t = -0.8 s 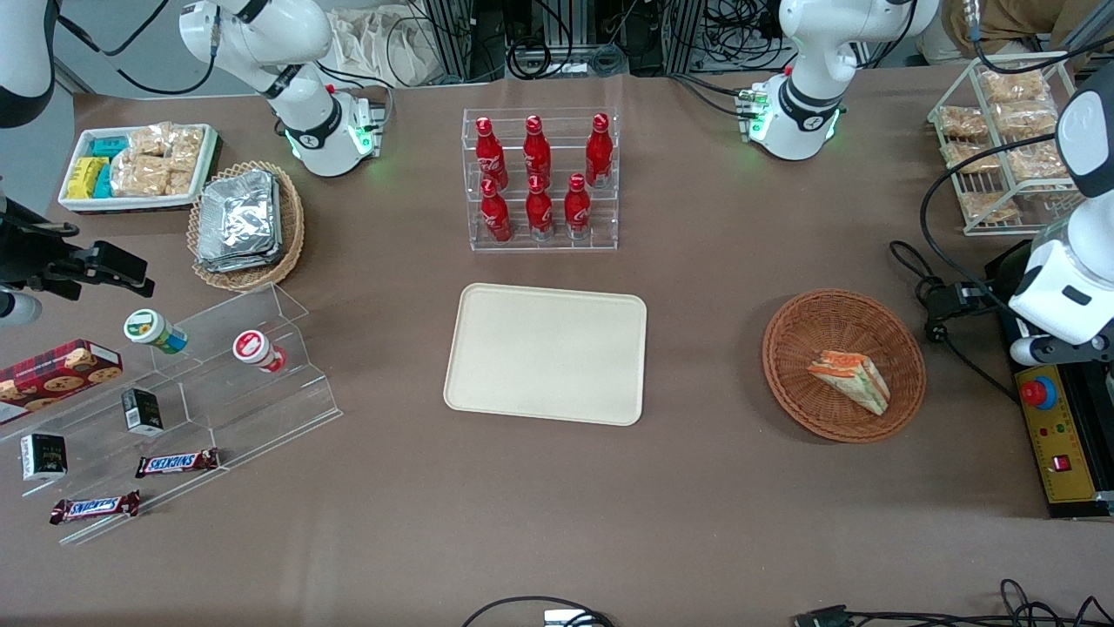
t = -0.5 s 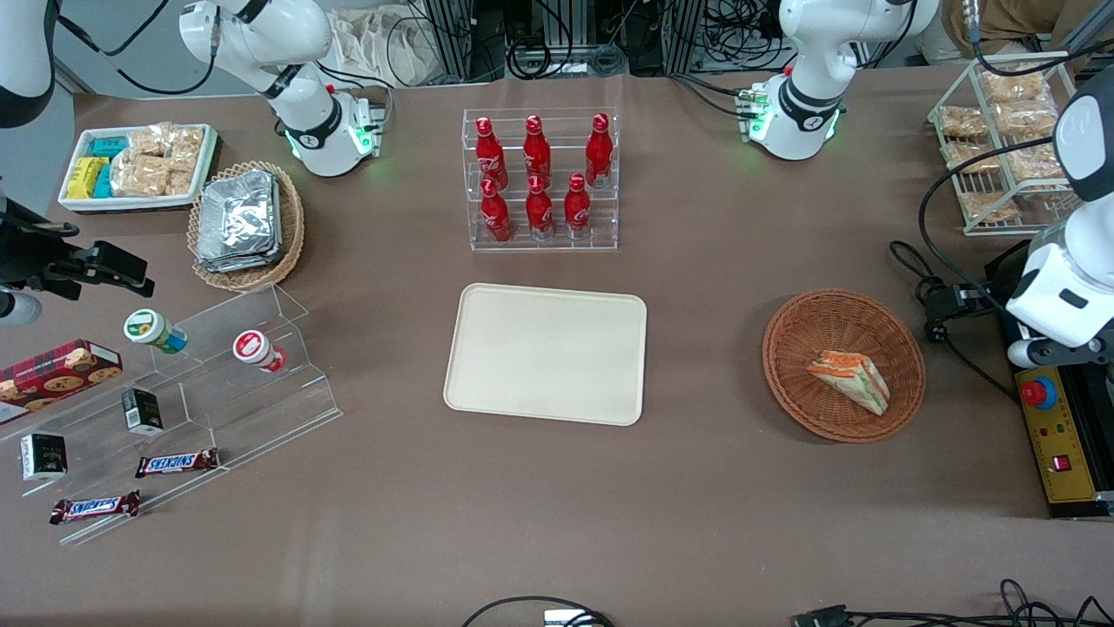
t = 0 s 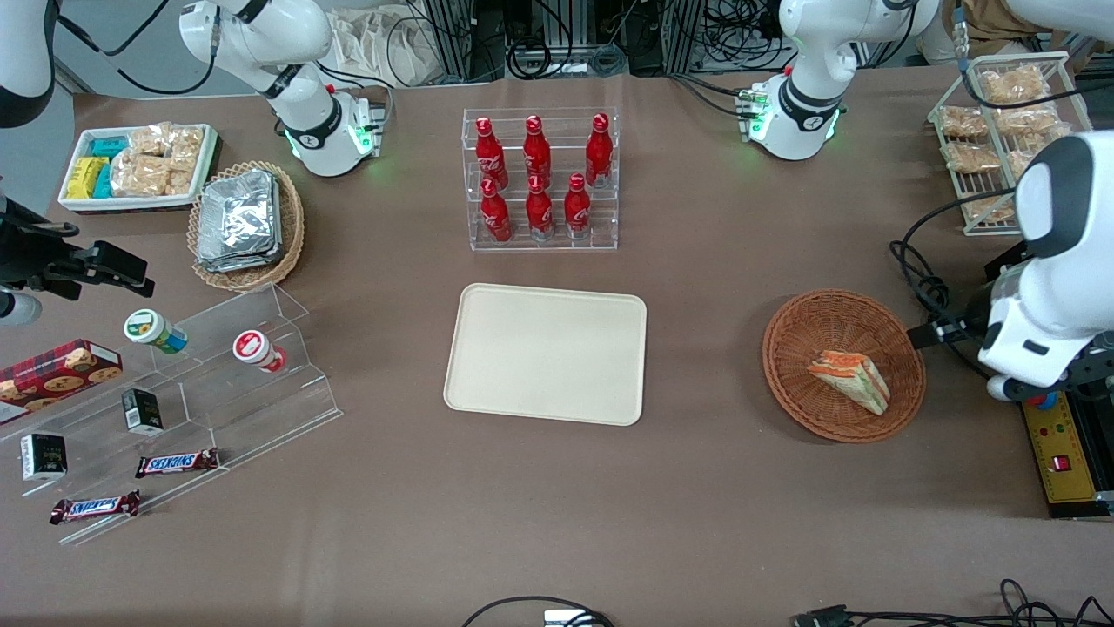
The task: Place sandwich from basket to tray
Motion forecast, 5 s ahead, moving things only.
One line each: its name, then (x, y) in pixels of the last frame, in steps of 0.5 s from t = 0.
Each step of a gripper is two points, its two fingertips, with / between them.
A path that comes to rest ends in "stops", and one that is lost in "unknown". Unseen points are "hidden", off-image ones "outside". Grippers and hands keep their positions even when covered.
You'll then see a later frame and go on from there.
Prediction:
wrapped triangular sandwich: (849, 378) (849, 378) (849, 378) (849, 378) (843, 378) (836, 378) (738, 365) hidden hidden hidden hidden
right gripper: (912, 326)/(917, 345) (871, 364)/(874, 388) (864, 363)/(865, 390) (857, 362)/(857, 392) (851, 364)/(851, 393) (846, 366)/(846, 394) (744, 351)/(741, 376) (620, 360)/(618, 382) (610, 361)/(607, 383) (611, 361)/(606, 383) (704, 340)/(702, 367)

